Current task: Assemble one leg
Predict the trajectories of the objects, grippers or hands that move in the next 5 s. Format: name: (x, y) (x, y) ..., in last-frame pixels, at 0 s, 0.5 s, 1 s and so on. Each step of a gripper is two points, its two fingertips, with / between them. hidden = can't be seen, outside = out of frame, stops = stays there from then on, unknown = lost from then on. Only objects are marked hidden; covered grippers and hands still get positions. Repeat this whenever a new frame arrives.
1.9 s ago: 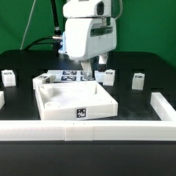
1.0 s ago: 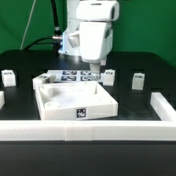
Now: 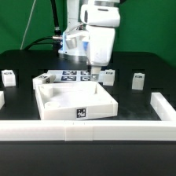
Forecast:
white square tabletop: (74, 100) (74, 100) (74, 100) (74, 101) (73, 101) (81, 102) (107, 106) (119, 109) (123, 109) stops
gripper: (95, 80)/(92, 73) (76, 85)/(71, 76) (75, 96)/(71, 86) (74, 95)/(71, 88) (73, 91)/(73, 91) (80, 92)/(80, 91) (109, 95)/(109, 94) (121, 99)/(121, 98) (123, 99)/(122, 98) (125, 102)/(121, 94) (125, 103)/(120, 93)

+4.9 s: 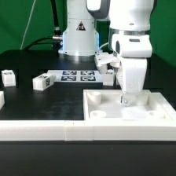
gripper: (125, 103)/(120, 93) (126, 89)/(123, 80) (126, 73)/(124, 67) (119, 74)/(133, 69) (123, 74)/(146, 71) (125, 74)/(149, 73) (124, 74)/(148, 74) (126, 72)/(150, 73) (126, 74)/(150, 75) (128, 80)/(151, 80) (131, 81)/(146, 81)

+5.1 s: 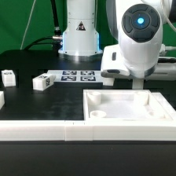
white table leg with tags: (138, 81) (138, 81) (138, 68) (137, 63) (128, 63) (128, 61) (139, 59) (141, 63) (144, 65) (147, 69) (153, 80)
gripper: (132, 81)/(145, 81) (133, 81)/(143, 81) (132, 66)/(142, 66) (135, 63)/(146, 63) (121, 61)/(133, 61) (122, 57)/(133, 56) (134, 55)/(146, 54) (133, 57)/(146, 55) (139, 58)/(152, 57) (139, 62)/(152, 61) (144, 74)/(157, 72)

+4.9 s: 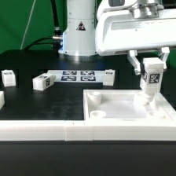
white table leg with tags: (152, 79) (156, 86) (158, 93) (157, 96) (156, 96) (156, 96) (156, 96) (156, 96) (156, 96) (155, 96) (153, 96)
gripper: (142, 72)/(156, 70) (149, 83)/(163, 82) (150, 86)/(165, 84) (149, 93)/(163, 91) (141, 94)/(170, 91) (140, 94)/(171, 91) (142, 87)/(174, 83) (141, 90)/(174, 84) (138, 93)/(171, 87) (147, 92)/(162, 89) (145, 91)/(161, 90)

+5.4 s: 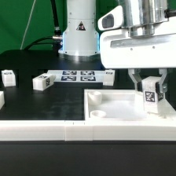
white table leg with tags: (153, 97) (156, 97) (157, 98) (158, 98) (158, 98) (159, 98) (158, 98) (156, 98) (155, 99) (157, 99) (159, 99)
gripper: (144, 91)/(158, 92) (148, 90)/(156, 93) (145, 89)/(162, 94) (146, 91)/outside (142, 92)/outside (147, 92)/(170, 91) (151, 92)/(166, 92) (151, 92)/(165, 93) (154, 91)/(162, 93) (158, 91)/(164, 94) (145, 91)/(174, 94)

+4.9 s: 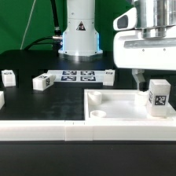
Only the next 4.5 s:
gripper: (147, 91)/(174, 94) (142, 92)/outside (144, 92)/(171, 91) (150, 92)/(165, 92) (149, 91)/(163, 93) (153, 91)/(161, 93) (156, 90)/(162, 94) (146, 91)/(171, 96) (143, 93)/outside (143, 93)/outside

